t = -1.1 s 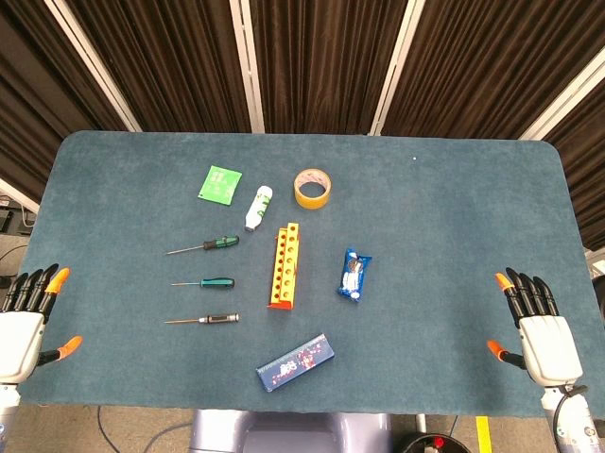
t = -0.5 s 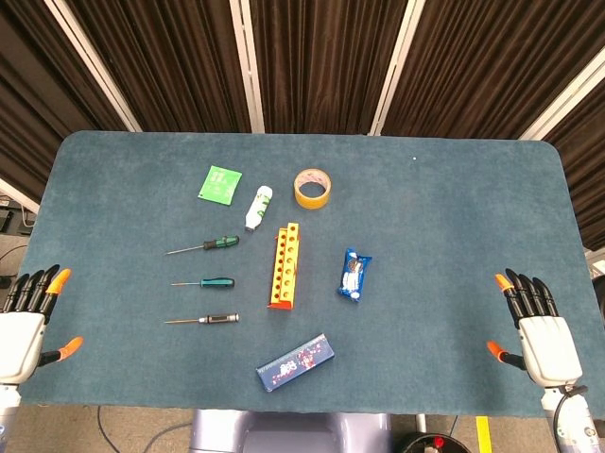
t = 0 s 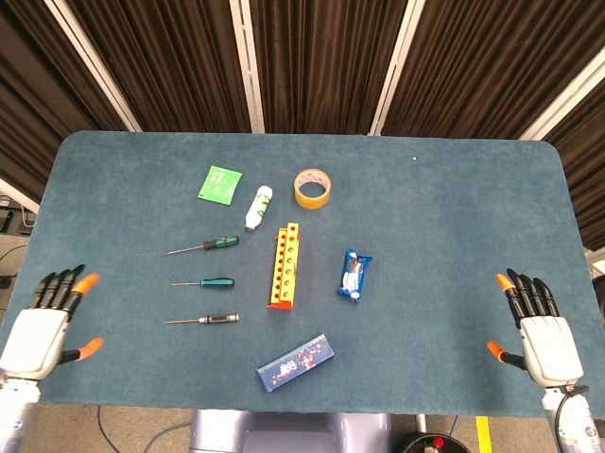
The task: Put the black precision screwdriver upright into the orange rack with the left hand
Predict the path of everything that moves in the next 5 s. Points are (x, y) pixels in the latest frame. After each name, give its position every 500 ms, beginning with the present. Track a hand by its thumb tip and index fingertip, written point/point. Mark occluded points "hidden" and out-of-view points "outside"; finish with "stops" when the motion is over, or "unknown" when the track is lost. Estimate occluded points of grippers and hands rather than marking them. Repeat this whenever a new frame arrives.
black precision screwdriver: (203, 320) (203, 320) (203, 320) (203, 320) (203, 320) (203, 320) (203, 318) (202, 301) (221, 266) (256, 243) (276, 237)
left robot hand: (102, 340)/(98, 275) (148, 330)/(151, 306) (193, 328)/(195, 309) (209, 325)/(210, 311) (220, 324)/(222, 310) (225, 323)/(227, 312) (227, 321)/(227, 312) (225, 303)/(225, 294) (236, 265)/(234, 253) (263, 240)/(259, 226) (278, 236)/(275, 222)

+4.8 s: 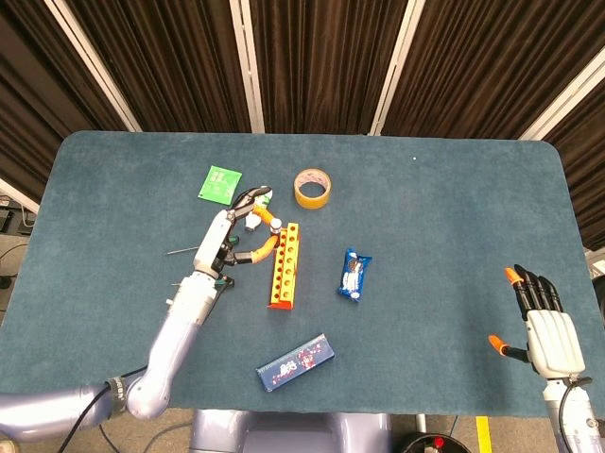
black precision screwdriver: (273, 238) (281, 236) (290, 233) (294, 235) (294, 239) (292, 246) (291, 252) (291, 255) (292, 257) (289, 260) (288, 260)
left robot hand: (276, 237)/(272, 223) (283, 234)/(280, 220) (292, 231)/(289, 217) (296, 233)/(293, 220) (296, 237)/(293, 223) (293, 244)/(290, 230) (293, 251)/(290, 237) (294, 254)/(291, 241) (295, 256)/(293, 243) (291, 260)/(289, 246) (287, 267)/(288, 231)

